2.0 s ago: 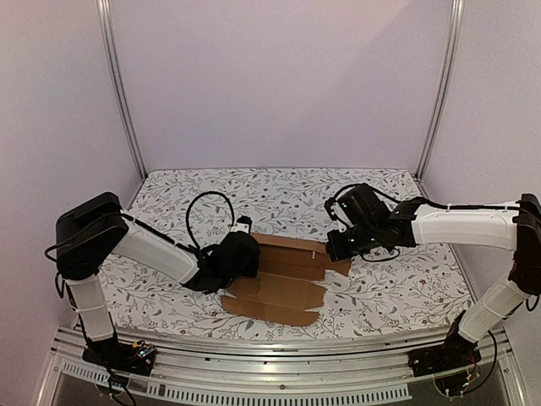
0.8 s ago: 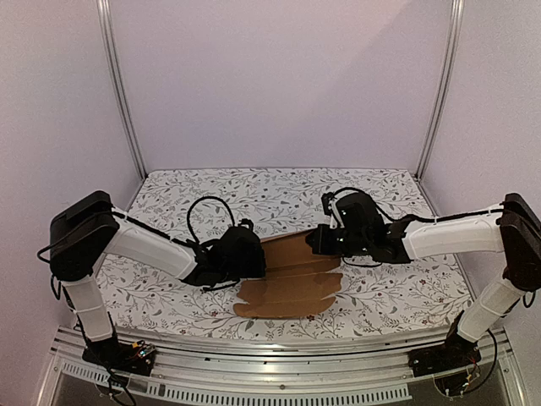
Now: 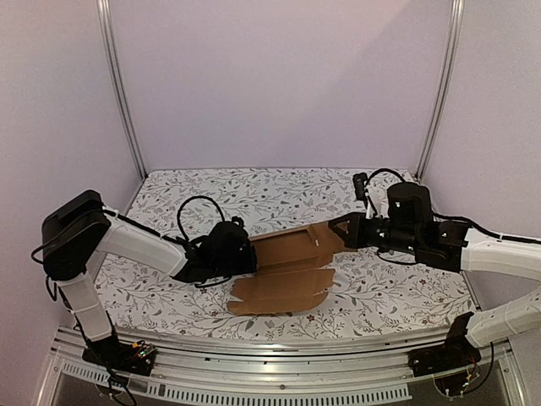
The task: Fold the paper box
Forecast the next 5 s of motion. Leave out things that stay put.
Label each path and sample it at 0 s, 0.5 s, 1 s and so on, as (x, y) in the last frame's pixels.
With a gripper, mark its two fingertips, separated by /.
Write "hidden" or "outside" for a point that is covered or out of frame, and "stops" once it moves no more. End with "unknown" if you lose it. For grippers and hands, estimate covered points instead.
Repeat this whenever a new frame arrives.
brown cardboard box: (287, 267) (289, 249) (291, 243) (292, 241) (292, 241) (291, 241) (288, 242) (279, 251) (270, 260) (266, 263) (261, 266)
robot's left gripper: (254, 257)/(254, 257) (256, 245)/(256, 245) (263, 238)/(263, 238) (265, 238)/(265, 238) (263, 232)/(263, 232) (262, 228)/(262, 227) (257, 224)/(257, 224) (248, 226)/(249, 226) (242, 238)/(242, 238) stops
robot's right gripper: (330, 224)/(330, 224) (344, 242)/(350, 242) (334, 230)/(341, 232) (326, 226)/(332, 229) (321, 226)/(325, 229) (319, 228)/(322, 230) (325, 232)/(334, 235) (348, 255)/(362, 247) (349, 247)/(359, 236) (331, 245)/(337, 236) (307, 246)/(315, 237)

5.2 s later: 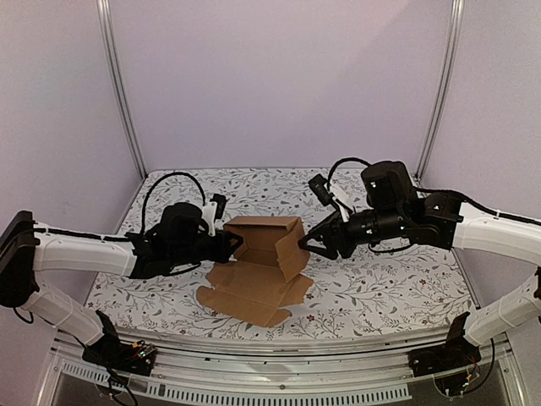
brown cardboard box: (260, 267) (255, 263) (250, 259) (249, 257) (250, 255) (250, 254) (249, 253) (249, 252) (249, 254) (249, 254) (256, 263)
robot's left gripper: (240, 239)/(240, 239) (232, 238)/(232, 238) (224, 237)/(224, 237) (219, 239)/(219, 239) (217, 240)/(218, 240) (215, 240)/(216, 240) (217, 241)/(217, 241) (214, 240)/(215, 240) (212, 240)/(220, 240) (202, 235)/(226, 233) (184, 234)/(211, 232)
robot's right gripper: (299, 245)/(308, 236) (283, 248)/(295, 239) (275, 238)/(290, 231) (275, 234)/(285, 229) (275, 231)/(282, 228) (279, 228)/(280, 228) (273, 229)/(281, 226) (277, 225)/(278, 225) (277, 224)/(278, 223) (275, 221)/(276, 221) (280, 225)/(281, 225)

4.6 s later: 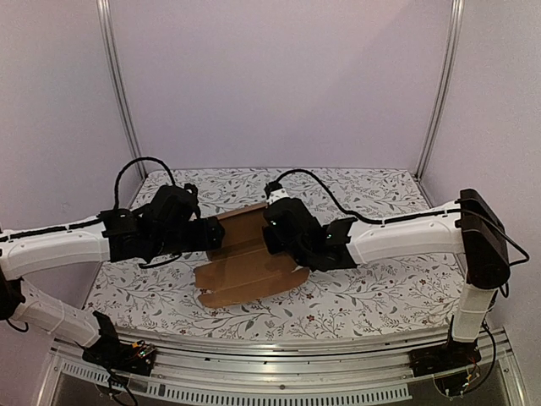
brown cardboard box: (249, 255) (258, 265) (254, 287) (257, 290) stops
robot's left gripper: (197, 235)/(224, 232) (186, 232)/(212, 231) (232, 222)/(232, 222) (259, 228)/(259, 228) (264, 239)/(264, 239) (267, 243)/(267, 243) (266, 243)/(266, 243) (264, 243)/(264, 243) (260, 242)/(260, 242) (248, 233)/(260, 234) (225, 245)/(251, 252)
robot's right gripper: (276, 220)/(277, 220) (275, 228)/(276, 227) (262, 247)/(262, 246) (264, 251)/(265, 251) (265, 252)/(266, 252) (265, 256)/(269, 251) (261, 248)/(262, 247) (260, 251)/(265, 246) (273, 263)/(285, 251) (291, 257)/(313, 238) (314, 275)/(339, 263)

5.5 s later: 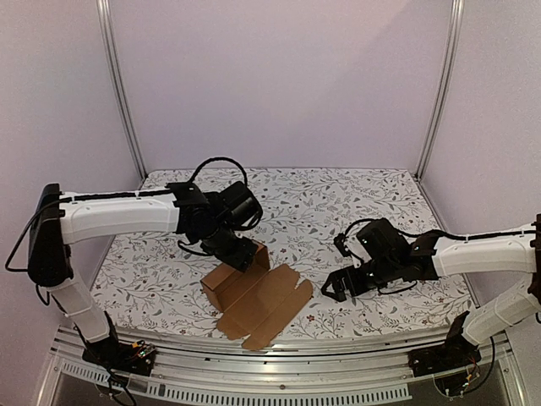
brown cardboard box: (254, 293) (255, 293) (256, 291) (254, 288) (256, 287) (265, 285) (278, 282) (287, 281) stops
robot's left gripper: (228, 252)/(251, 264) (231, 255)/(246, 265) (232, 258)/(236, 261) (233, 273)/(234, 274) (238, 283)/(246, 284) (252, 285)/(261, 284) (257, 293)/(269, 288) (263, 285)/(277, 276) (238, 276)/(255, 269) (245, 241)/(245, 241) (269, 251)/(269, 251)
robot's right gripper: (322, 291)/(348, 282) (323, 294)/(350, 284) (322, 295)/(348, 285) (312, 285)/(335, 278) (292, 278)/(300, 277) (284, 272)/(289, 272) (285, 260)/(289, 260) (293, 258)/(297, 257) (305, 255)/(309, 253) (342, 285)/(342, 284) (333, 318)/(334, 318)

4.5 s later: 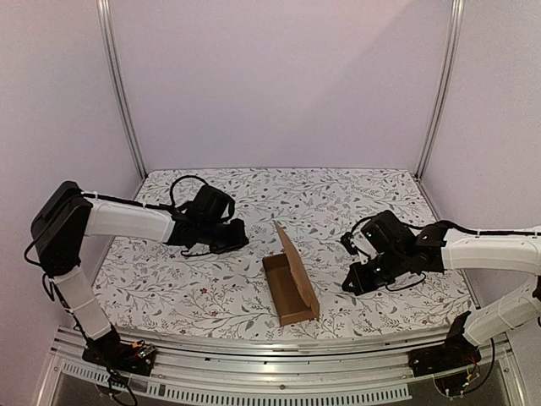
brown cardboard box: (291, 281) (291, 281) (291, 284) (285, 287) (276, 284) (268, 277) stops
robot's left gripper: (247, 241)/(247, 241) (270, 252)/(270, 252) (272, 258)/(272, 258) (262, 269)/(262, 269) (246, 275)/(246, 275) (228, 271)/(228, 271) (206, 265)/(208, 264) (194, 255)/(210, 255) (199, 251)/(216, 256) (208, 254)/(225, 265) (210, 243)/(225, 254)
robot's right gripper: (343, 287)/(343, 287) (332, 318)/(333, 318) (317, 321)/(317, 321) (317, 314)/(317, 314) (315, 298)/(316, 298) (314, 278)/(314, 278) (322, 279)/(326, 279) (331, 274)/(347, 269) (324, 285)/(338, 269) (314, 278)/(322, 264) (315, 279)/(320, 270)

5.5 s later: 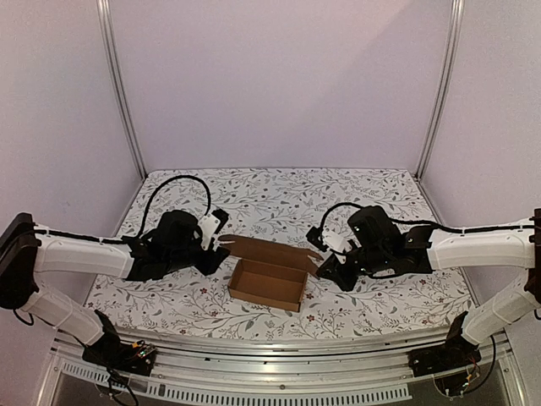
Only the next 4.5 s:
brown cardboard box: (269, 273) (269, 271) (272, 269) (274, 272) (275, 271) (275, 268) (271, 262) stops
robot's left gripper: (215, 241)/(229, 253) (218, 236)/(232, 248) (221, 232)/(233, 243) (230, 231)/(240, 244) (237, 231)/(243, 240) (240, 238)/(240, 238) (237, 238)/(237, 238) (236, 247)/(236, 247) (237, 249)/(237, 249) (240, 253)/(240, 253)
robot's right gripper: (317, 274)/(318, 273) (319, 274)/(319, 273) (321, 277)/(321, 277) (323, 280)/(323, 280) (324, 279)/(324, 279) (325, 276)/(325, 276) (315, 268)/(315, 267) (308, 255)/(308, 255) (305, 256)/(305, 256) (307, 260)/(307, 260)

